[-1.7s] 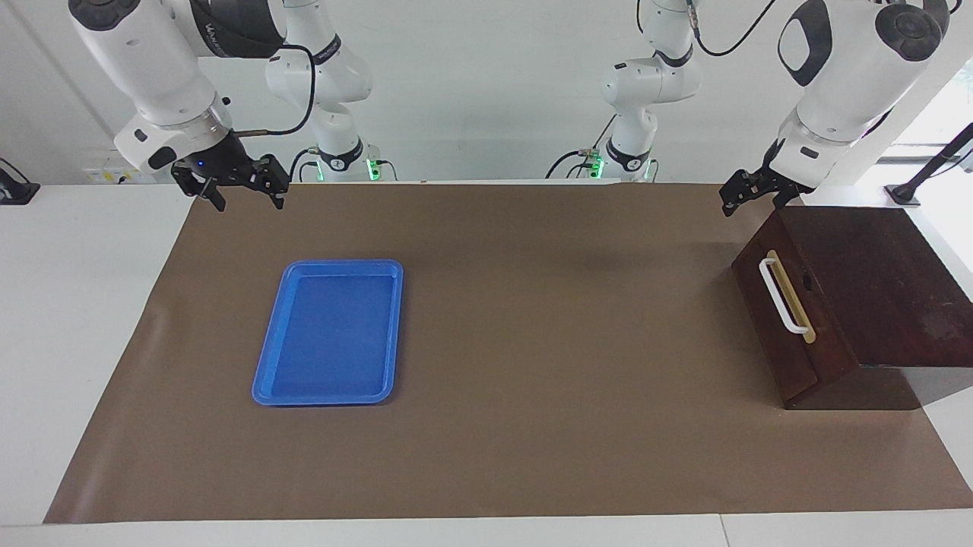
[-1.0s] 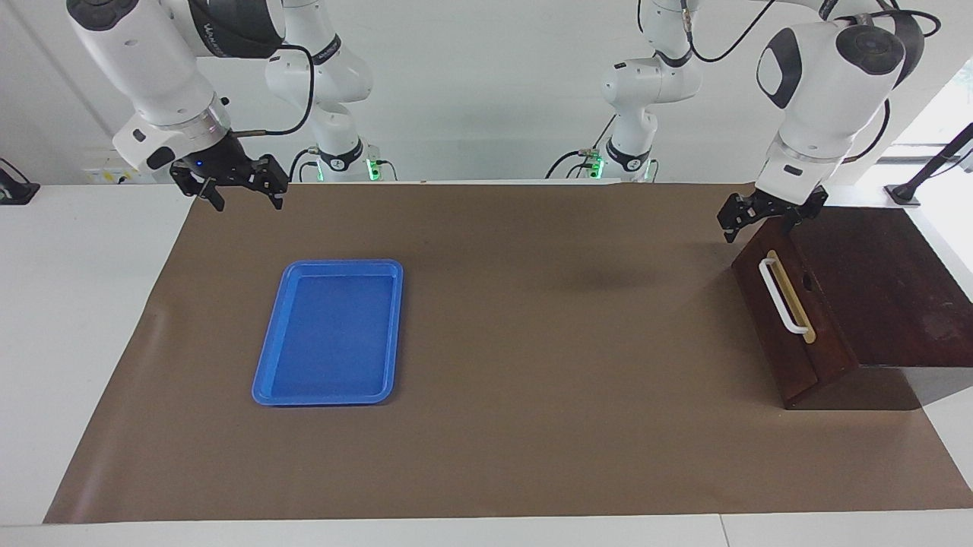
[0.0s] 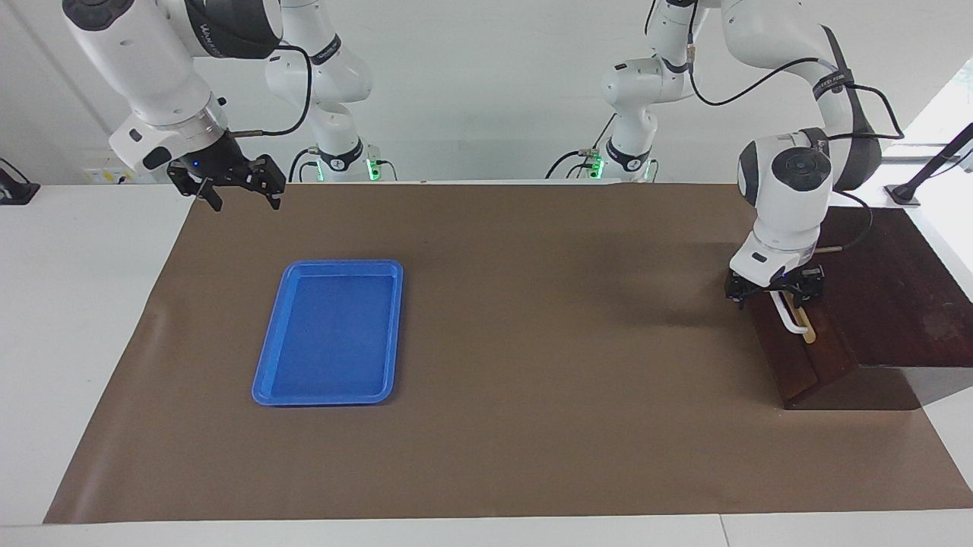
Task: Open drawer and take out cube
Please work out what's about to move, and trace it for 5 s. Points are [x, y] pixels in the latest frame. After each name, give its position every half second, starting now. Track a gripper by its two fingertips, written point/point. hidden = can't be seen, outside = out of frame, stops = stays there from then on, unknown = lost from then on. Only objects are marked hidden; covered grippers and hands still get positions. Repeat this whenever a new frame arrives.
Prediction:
wooden drawer with white handle: [851, 301] [851, 301] [851, 301] [851, 301] [851, 301] [786, 303] [763, 304] stops
robot's left gripper: [745, 306]/[796, 304] [702, 308]/[752, 310] [712, 309]/[762, 309] [736, 309]/[787, 307] [739, 312]/[789, 309] [656, 316]/[703, 314] [649, 308]/[697, 304] [711, 292]/[749, 269] [750, 303]/[759, 266] [761, 300]/[745, 263] [748, 305]/[725, 270]
robot's right gripper: [220, 206]/[274, 205] [220, 206]/[273, 205] [214, 206]/[268, 205] [213, 206]/[266, 206] [212, 206]/[266, 206] [212, 206]/[266, 206] [212, 206]/[266, 206] [212, 206]/[266, 206] [212, 206]/[266, 206] [214, 206]/[267, 206] [285, 199]/[327, 210]

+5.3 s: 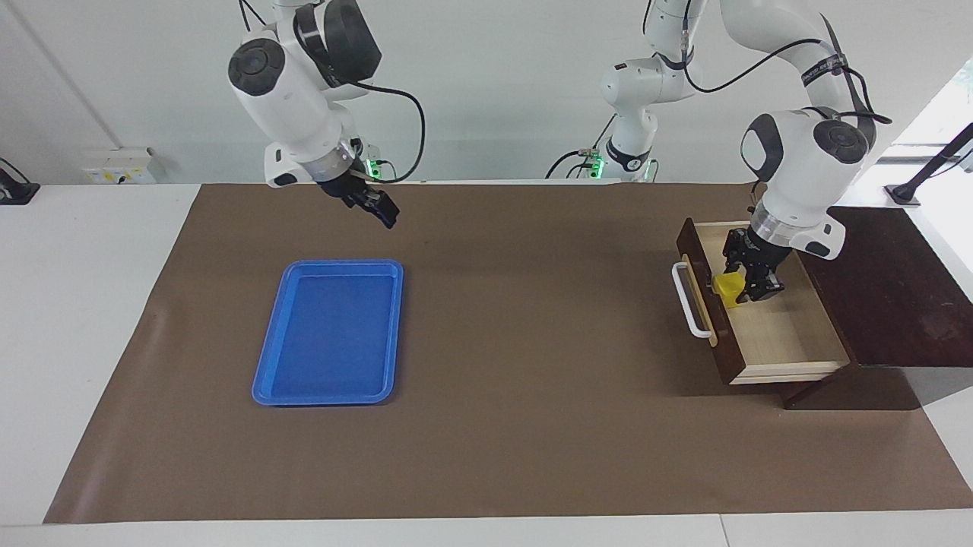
yellow cube: [731, 287] [699, 271] [616, 263] [555, 260] [543, 260] stops
robot's left gripper: [743, 300]/[729, 280] [741, 278]/[728, 255] [622, 273]/[609, 251] [569, 270]/[557, 250] [558, 271]/[546, 251] [555, 271]/[543, 252] [552, 269]/[541, 250] [551, 269]/[541, 249] [552, 269]/[541, 249] [553, 270]/[542, 251] [570, 280]/[553, 246]
robot's right gripper: [357, 206]/[392, 225] [441, 240]/[464, 267] [462, 239]/[481, 268] [477, 257]/[492, 289] [501, 261]/[516, 294] [515, 252]/[532, 284] [527, 247]/[544, 279] [528, 249]/[544, 282] [530, 254]/[544, 284] [535, 260]/[543, 280] [532, 265]/[540, 285]

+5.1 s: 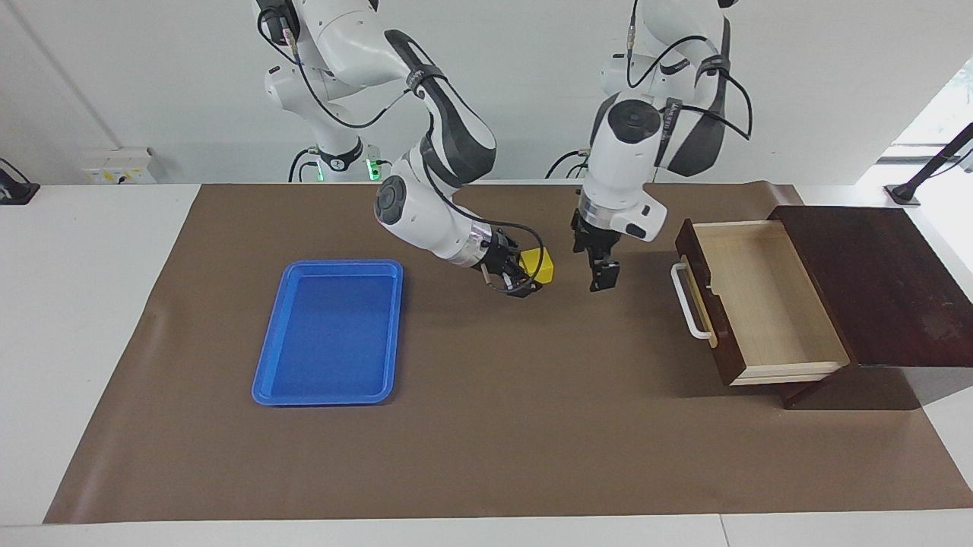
wooden drawer with white handle: [763, 304] [764, 304] [781, 304] [843, 302] [847, 302] stops
yellow cube: [535, 266] [444, 318] [345, 336] [339, 328] stops
robot's left gripper: [595, 290]/[578, 254] [695, 314]/[676, 276] [737, 315]/[720, 277] [806, 312]/[782, 275] [808, 311]/[786, 274] [811, 310]/[790, 273] [792, 302]/[786, 264] [733, 258]/[765, 234] [693, 231]/[736, 216] stops
robot's right gripper: [530, 267]/[537, 288] [444, 318]/[444, 342] [351, 334]/[347, 357] [345, 326]/[342, 348] [344, 322]/[341, 343] [342, 319]/[339, 346] [340, 314]/[335, 348] [333, 299]/[331, 336] [294, 249]/[310, 281] [238, 227]/[286, 233] [214, 209]/[271, 203]

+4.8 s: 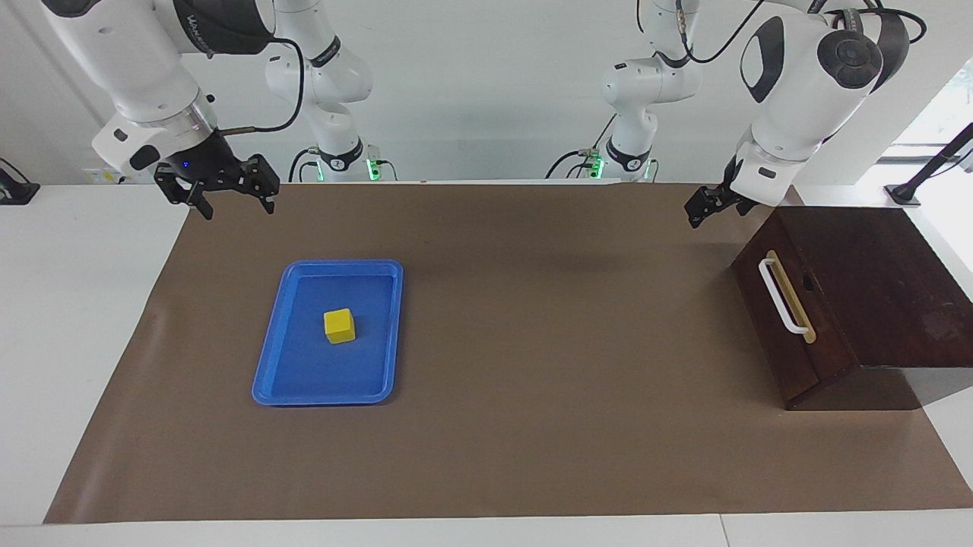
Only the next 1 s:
robot's left gripper: [696, 224]/[739, 212] [700, 222]/[745, 211] [714, 219]/[759, 209]

